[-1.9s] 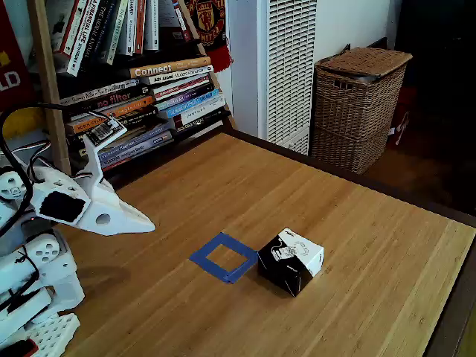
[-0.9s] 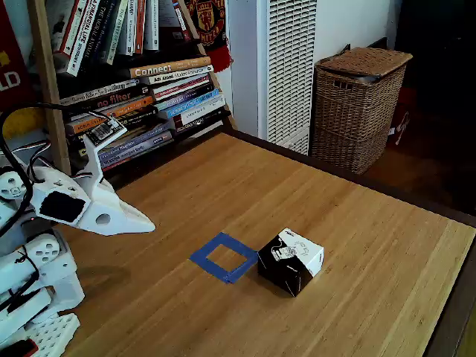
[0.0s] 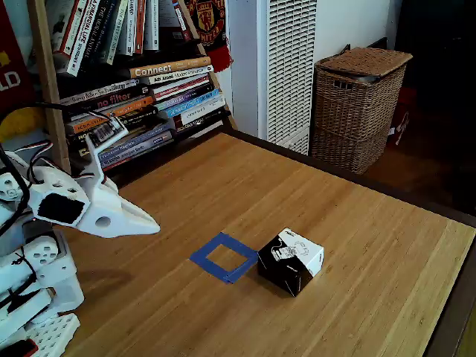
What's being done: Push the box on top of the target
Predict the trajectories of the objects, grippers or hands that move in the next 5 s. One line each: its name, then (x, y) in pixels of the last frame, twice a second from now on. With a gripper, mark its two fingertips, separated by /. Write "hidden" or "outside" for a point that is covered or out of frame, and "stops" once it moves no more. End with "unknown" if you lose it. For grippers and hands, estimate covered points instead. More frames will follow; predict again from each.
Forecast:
black and white box: (291, 262) (291, 262) (291, 262) (291, 262) (291, 262) (291, 262) (291, 262) (291, 262) (291, 262) (291, 262) (278, 257)
gripper: (156, 227)/(156, 227) (170, 200)/(170, 200) (230, 193)/(230, 193) (259, 187)/(259, 187) (297, 178)/(297, 179) (314, 216)/(314, 216) (334, 230)/(334, 230) (350, 251)/(350, 251) (352, 265)/(352, 266) (340, 267)/(340, 267) (319, 275)/(319, 275)

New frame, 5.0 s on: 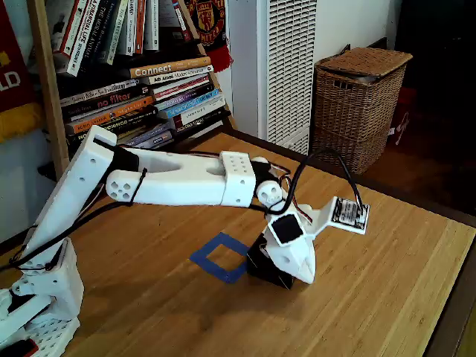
black and white box: (278, 257) (270, 254) (264, 252) (263, 252) (260, 251) (256, 250) (253, 249) (249, 247) (242, 245) (236, 242) (235, 242)
gripper: (319, 275)/(319, 275) (309, 275)/(309, 275) (298, 276)/(298, 276) (294, 264)/(294, 265) (288, 266)/(288, 266) (285, 264)/(285, 264) (280, 258)/(280, 258) (278, 258)/(278, 259) (273, 253)/(272, 254) (262, 260)/(262, 260) (260, 267)/(260, 268)

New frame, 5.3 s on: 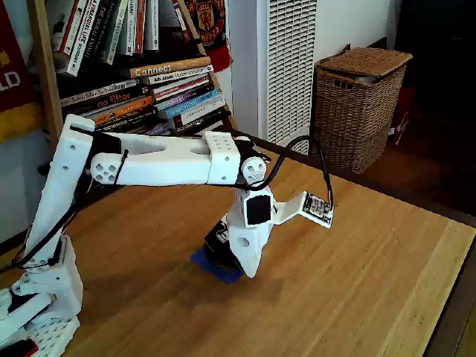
gripper: (258, 269)/(258, 270) (252, 268)/(252, 268) (279, 244)/(279, 244) (288, 205)/(288, 206) (274, 197)/(274, 197) (263, 204)/(263, 204) (247, 220)/(247, 220) (254, 222)/(254, 222) (258, 222)/(258, 222) (254, 228)/(255, 228) (253, 227)/(253, 227)

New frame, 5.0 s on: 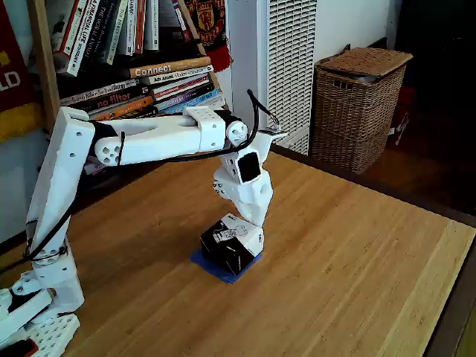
gripper: (252, 227)/(253, 227) (248, 231)/(248, 231) (245, 234)/(246, 234) (257, 214)/(257, 214) (253, 180)/(255, 182) (212, 169)/(212, 169) (186, 169)/(186, 169) (172, 184)/(172, 184) (159, 196)/(159, 196) (154, 210)/(154, 210) (151, 214)/(151, 215)

